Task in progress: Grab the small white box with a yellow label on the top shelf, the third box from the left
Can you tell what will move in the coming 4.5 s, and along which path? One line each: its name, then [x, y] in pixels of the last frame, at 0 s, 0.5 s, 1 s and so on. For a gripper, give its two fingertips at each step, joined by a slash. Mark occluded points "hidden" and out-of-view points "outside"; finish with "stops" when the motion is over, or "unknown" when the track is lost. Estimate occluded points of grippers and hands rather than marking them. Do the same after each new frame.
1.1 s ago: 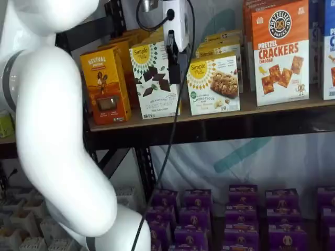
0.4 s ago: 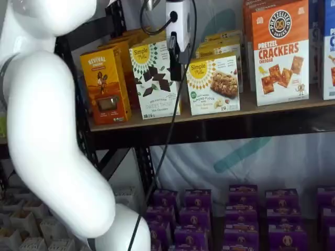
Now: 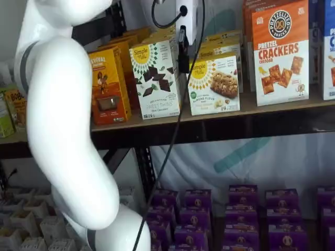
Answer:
small white box with yellow label: [213, 84] [213, 84] [213, 84] [213, 84] [213, 84] [212, 84] [212, 85] [211, 85] [205, 88] [196, 96]
gripper: [184, 71]/[190, 55] [192, 75]/[198, 61] [196, 77]/[201, 66] [197, 79]/[202, 67] [199, 80]/[203, 69] [198, 80]/[202, 71] [197, 80]/[200, 73] [197, 80]/[199, 74] [190, 79]/[193, 74] [180, 86]/[183, 81]

